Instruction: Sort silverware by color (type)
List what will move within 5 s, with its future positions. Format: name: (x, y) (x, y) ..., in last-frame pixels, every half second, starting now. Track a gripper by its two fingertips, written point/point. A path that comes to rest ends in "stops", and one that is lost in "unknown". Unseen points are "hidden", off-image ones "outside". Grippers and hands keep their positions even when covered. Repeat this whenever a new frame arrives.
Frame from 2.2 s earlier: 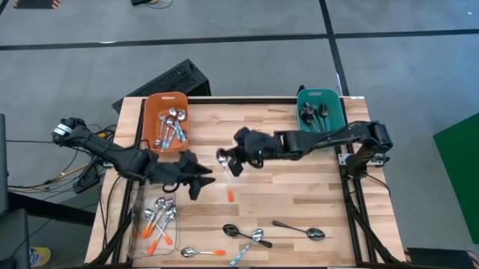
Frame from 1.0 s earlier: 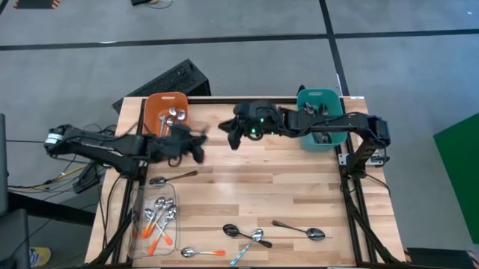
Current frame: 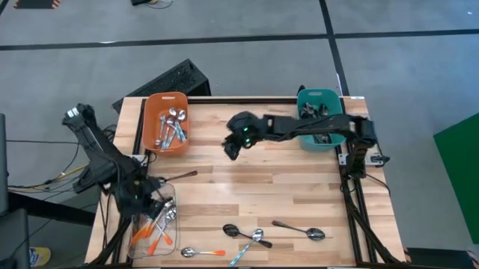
orange-handled spoon: (150, 223) (153, 224) (156, 226) stops
black spoon: (173, 178) (173, 178) (173, 178) (173, 178) (173, 178) (173, 178) (173, 178) (173, 178) (173, 178) (184, 180) (200, 177)
robot's left gripper: (159, 214)/(159, 214) (153, 223)/(157, 225) (171, 189)/(174, 191) (192, 166)/(195, 168) (201, 160)/(203, 163) (192, 169)/(193, 173) (176, 176)/(178, 180) (180, 174)/(183, 181) (177, 175)/(180, 180) (184, 180)/(184, 181) (212, 179)/(212, 179)
robot's right gripper: (222, 144)/(226, 139) (199, 179)/(200, 173) (214, 180)/(213, 173) (237, 174)/(237, 167) (243, 171)/(244, 164) (242, 175)/(243, 168) stops

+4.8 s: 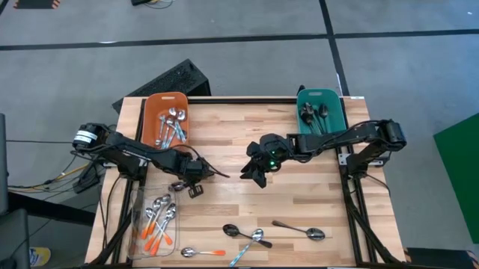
black spoon: (190, 181) (212, 173) (209, 162) (214, 151) (225, 143) (234, 143) (245, 140) (279, 126) (311, 114) (308, 120) (308, 120)
robot's left gripper: (196, 179)/(196, 180) (220, 172)/(220, 172) (218, 156)/(218, 156) (209, 139)/(209, 139) (237, 147)/(237, 147) (238, 140)/(238, 140) (238, 139)/(238, 140) (229, 141)/(231, 144) (229, 144)/(231, 147) (229, 152)/(231, 155) (225, 187)/(225, 191)
robot's right gripper: (240, 178)/(241, 172) (239, 174)/(241, 168) (240, 172)/(242, 167) (245, 164)/(246, 159) (242, 145)/(242, 139) (240, 133)/(242, 128) (245, 131)/(245, 131) (288, 108)/(288, 107) (321, 108)/(323, 105) (305, 115)/(315, 107) (289, 145)/(298, 138)

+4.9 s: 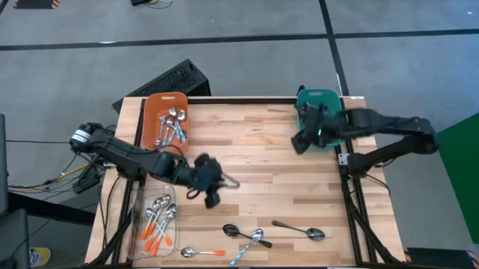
black spoon: (246, 235) (246, 235) (246, 235) (246, 235) (247, 213) (267, 162) (293, 132) (316, 123) stops
blue-handled spoon: (247, 247) (247, 247) (247, 247) (247, 247) (254, 233) (268, 232) (274, 239) stops
robot's left gripper: (225, 180)/(226, 183) (217, 203)/(217, 207) (215, 212)/(214, 217) (205, 211)/(204, 215) (207, 206)/(207, 211) (213, 196)/(213, 200) (209, 192)/(211, 196) (205, 193)/(207, 197) (207, 218)/(207, 222) (202, 246)/(200, 254) (203, 245)/(200, 252)
robot's right gripper: (292, 137)/(301, 131) (273, 199)/(280, 188) (238, 232)/(243, 221) (240, 241)/(242, 231) (245, 217)/(245, 216) (254, 162)/(255, 162) (300, 116)/(300, 115) (320, 114)/(323, 112) (298, 115)/(308, 109) (283, 135)/(291, 130) (280, 149)/(288, 144)

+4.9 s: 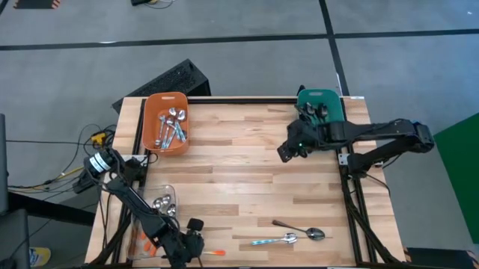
orange-handled spoon: (203, 253) (204, 239) (192, 225) (173, 214) (163, 222) (153, 229) (150, 232) stops
black spoon: (299, 230) (299, 230) (299, 230) (299, 230) (299, 230) (299, 230) (299, 230) (295, 224) (288, 195) (296, 148) (312, 121)
robot's left gripper: (202, 249)/(200, 257) (202, 238)/(202, 239) (206, 210)/(206, 210) (170, 218)/(170, 218) (156, 215)/(161, 218) (169, 200)/(176, 206) (187, 186)/(192, 194) (202, 181)/(206, 191) (207, 177)/(210, 187) (209, 169)/(214, 178) (210, 168)/(215, 175)
robot's right gripper: (280, 147)/(289, 141) (281, 151)/(289, 146) (281, 149)/(290, 144) (280, 157)/(289, 152) (294, 202)/(298, 193) (304, 236)/(305, 225) (303, 236)/(305, 227) (301, 228)/(301, 226) (286, 208)/(286, 208) (301, 145)/(301, 145) (321, 116)/(323, 115)

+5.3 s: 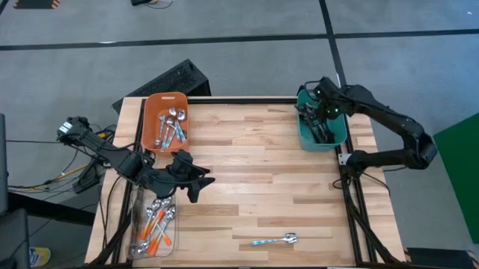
blue-handled spoon: (275, 240) (275, 240) (275, 240) (273, 237) (266, 223) (258, 208) (245, 189) (222, 164) (221, 153) (190, 140) (172, 132)
robot's left gripper: (210, 171)/(215, 178) (210, 174)/(214, 182) (209, 179)/(213, 188) (209, 179)/(212, 188) (203, 178)/(207, 188) (198, 182)/(202, 191) (204, 172)/(208, 180) (220, 156)/(223, 167) (226, 148)/(226, 148) (183, 122)/(183, 122) (165, 118)/(171, 119)
robot's right gripper: (319, 117)/(326, 114) (302, 138)/(311, 132) (286, 178)/(292, 170) (278, 228)/(281, 216) (278, 247)/(279, 237) (278, 237)/(278, 236) (245, 186)/(245, 186) (226, 170)/(226, 170) (226, 161)/(225, 159) (243, 150)/(246, 144) (248, 153)/(252, 147)

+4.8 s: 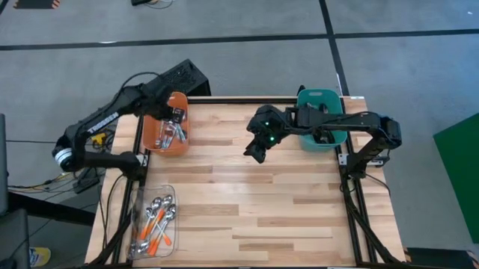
robot's left gripper: (171, 116)/(172, 117) (167, 109)/(177, 112) (169, 98)/(172, 103) (187, 128)/(187, 128) (173, 135)/(173, 135) (178, 141)/(178, 141) (178, 147)/(178, 147) (175, 149)/(175, 149) (182, 158)/(182, 158) stops
robot's right gripper: (243, 153)/(246, 148) (253, 146)/(257, 140) (262, 130)/(263, 125) (296, 131)/(296, 131) (305, 132)/(305, 131) (314, 139)/(314, 139) (310, 149)/(310, 149) (308, 154)/(308, 153) (302, 157)/(302, 157) (300, 157)/(300, 157) (300, 150)/(300, 149)

